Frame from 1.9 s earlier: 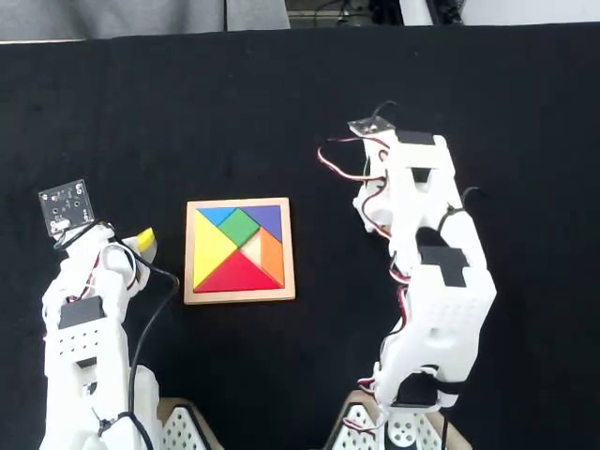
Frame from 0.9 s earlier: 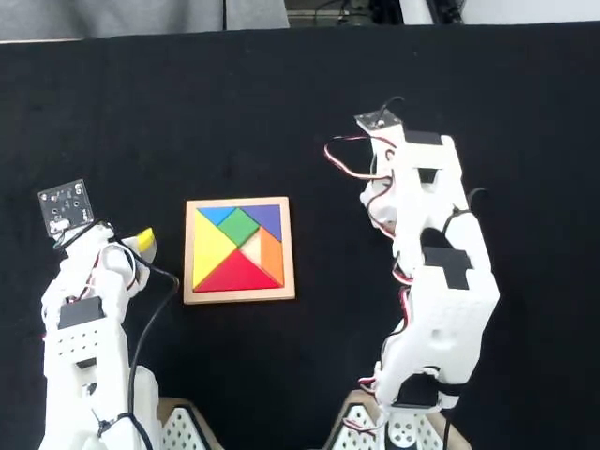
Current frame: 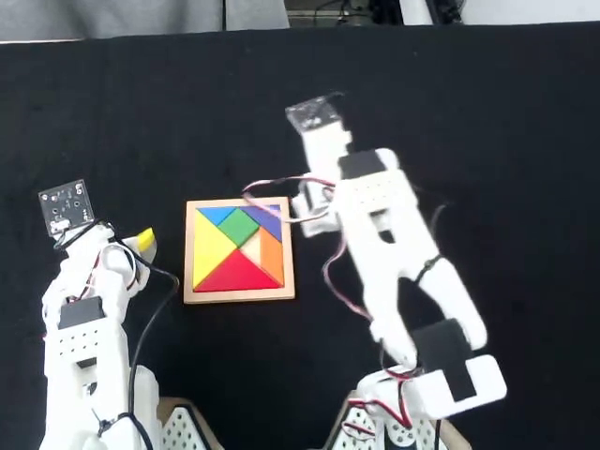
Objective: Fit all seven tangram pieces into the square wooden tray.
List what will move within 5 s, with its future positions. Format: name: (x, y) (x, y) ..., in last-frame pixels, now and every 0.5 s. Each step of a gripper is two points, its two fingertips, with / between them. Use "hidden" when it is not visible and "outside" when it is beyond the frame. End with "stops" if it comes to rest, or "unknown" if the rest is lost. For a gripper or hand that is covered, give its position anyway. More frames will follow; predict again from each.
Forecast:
left gripper: (109, 260)/(151, 229) (109, 260)/(151, 229) (109, 260)/(151, 229) (109, 260)/(151, 229) (109, 260)/(151, 229) (109, 259)/(152, 229) (113, 258)/(158, 229) (124, 252)/(161, 233) (142, 244)/(164, 240) (156, 245)/(171, 243) (169, 246)/(178, 245)
right gripper: (334, 223)/(350, 217) (273, 236)/(290, 233) (256, 243)/(274, 241) (243, 247)/(262, 246) (247, 240)/(271, 236) (269, 209)/(293, 204) (281, 197)/(304, 192) (330, 194)/(351, 192) (394, 200)/(410, 204) stops

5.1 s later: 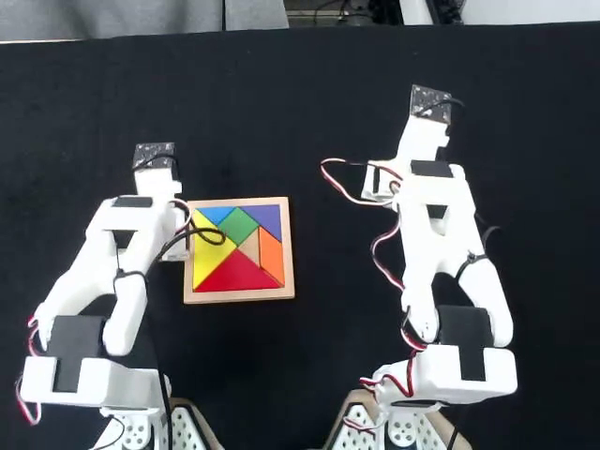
small tan triangle piece: (252, 247) (257, 247) (264, 246) stops
square wooden tangram tray: (239, 250) (244, 250) (251, 249) stops
left gripper: (172, 247)/(179, 246) (182, 245)/(188, 244) (191, 244)/(198, 243) (122, 145)/(131, 142) (78, 48)/(90, 40) (28, 99)/(40, 102) (29, 192)/(41, 193) (30, 284)/(41, 285) (35, 330)/(45, 330) (43, 257)/(52, 257) (62, 166)/(70, 167)
right gripper: (397, 204)/(409, 207) (397, 204)/(409, 207) (397, 204)/(409, 207) (405, 181)/(417, 183) (451, 95)/(463, 96) (503, 143)/(515, 143) (485, 219)/(498, 219) (468, 295)/(480, 295) (455, 325)/(466, 325) (452, 254)/(462, 254) (438, 169)/(448, 168)

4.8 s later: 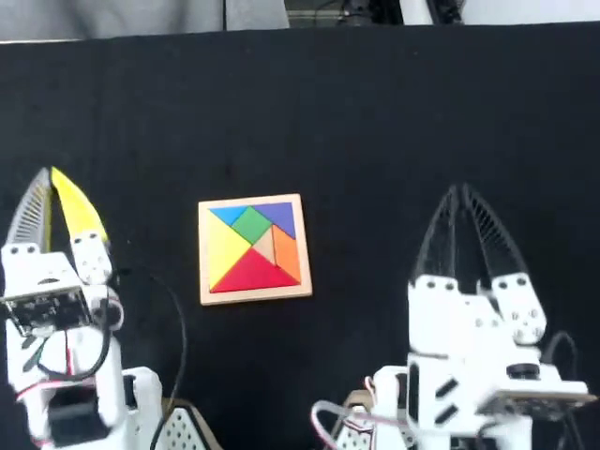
left gripper: (45, 168)/(53, 168) (88, 164)/(95, 165) (107, 225)/(114, 225) (127, 286)/(134, 286) (128, 291)/(136, 291) (130, 296)/(138, 296) stops
right gripper: (455, 185)/(466, 184) (413, 144)/(421, 144) (397, 203)/(405, 203) (381, 262)/(388, 262) (390, 279)/(397, 278) (398, 295)/(406, 295) stops

